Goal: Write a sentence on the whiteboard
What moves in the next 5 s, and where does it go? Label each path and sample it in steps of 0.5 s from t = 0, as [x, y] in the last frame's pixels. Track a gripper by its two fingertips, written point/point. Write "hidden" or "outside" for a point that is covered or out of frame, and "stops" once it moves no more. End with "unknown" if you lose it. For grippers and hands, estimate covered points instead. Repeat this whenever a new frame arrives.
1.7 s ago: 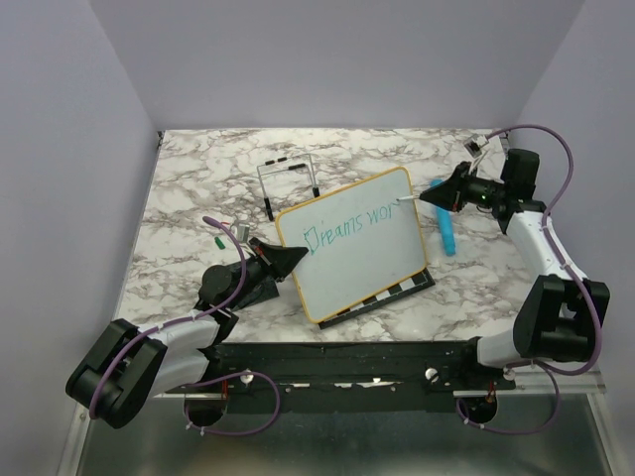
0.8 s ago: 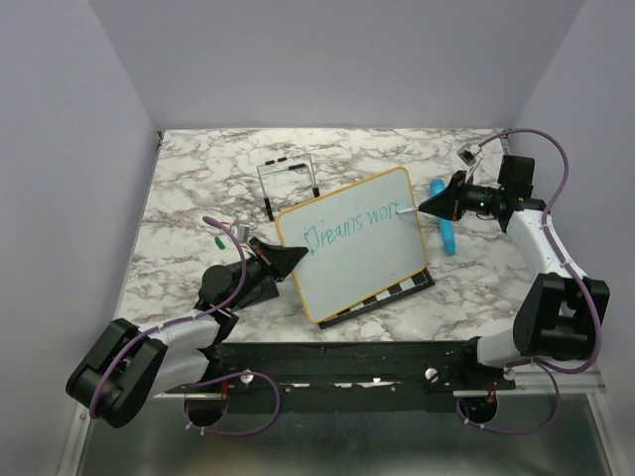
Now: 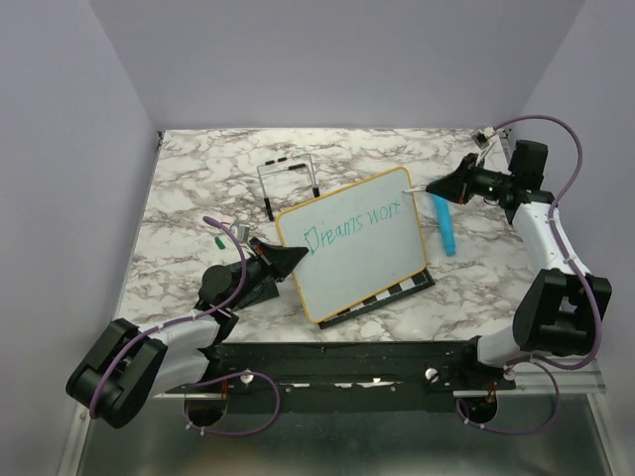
white marker with green ink: [428, 187] [426, 192] [425, 202] [425, 201] [426, 196] [428, 197] [433, 202] [433, 206] [418, 213] [391, 232] [379, 248]
robot's right gripper: [428, 187]/[429, 186] [427, 187]/[428, 186] [425, 204]/[426, 203] [426, 199]/[428, 198] [427, 195]/[428, 194] [430, 193]/[432, 192] [431, 203]/[432, 202] [436, 199]/[437, 198] [412, 216]/[413, 214] [390, 228]/[391, 224] [380, 249]/[380, 246]

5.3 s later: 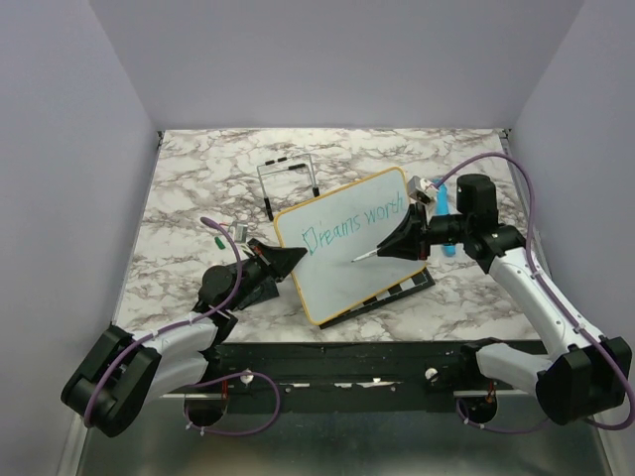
white marker with green ink: [377, 251] [367, 261] [362, 264] [356, 266] [349, 268] [352, 265] [360, 250] [351, 258] [344, 265] [337, 269] [332, 270]
robot's right gripper: [377, 250]/[377, 247] [366, 262]/[366, 259] [364, 262]/[364, 260] [352, 262]/[352, 259] [348, 268]/[347, 265] [349, 270]/[349, 266] [363, 245]/[363, 241] [350, 261]/[350, 258] [343, 266]/[342, 263] [337, 270]/[336, 266] [332, 270]/[332, 267]

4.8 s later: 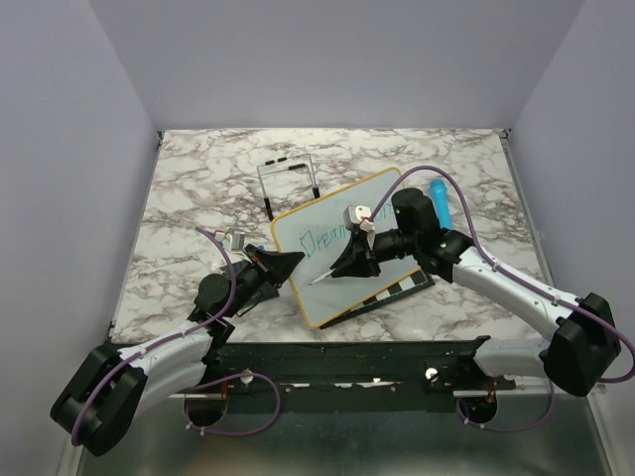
white marker with green ink: [331, 272] [333, 269] [332, 265] [330, 263] [337, 276] [337, 276] [330, 264] [334, 254] [339, 262] [336, 265] [344, 255]
robot's right gripper: [332, 271]/[331, 268] [331, 270]/[331, 266] [331, 265]/[331, 261] [329, 264]/[329, 260] [335, 277]/[335, 273] [335, 277]/[335, 274] [328, 266]/[328, 263] [334, 253]/[334, 250] [338, 262]/[338, 259] [335, 265]/[335, 262] [344, 252]/[344, 250]

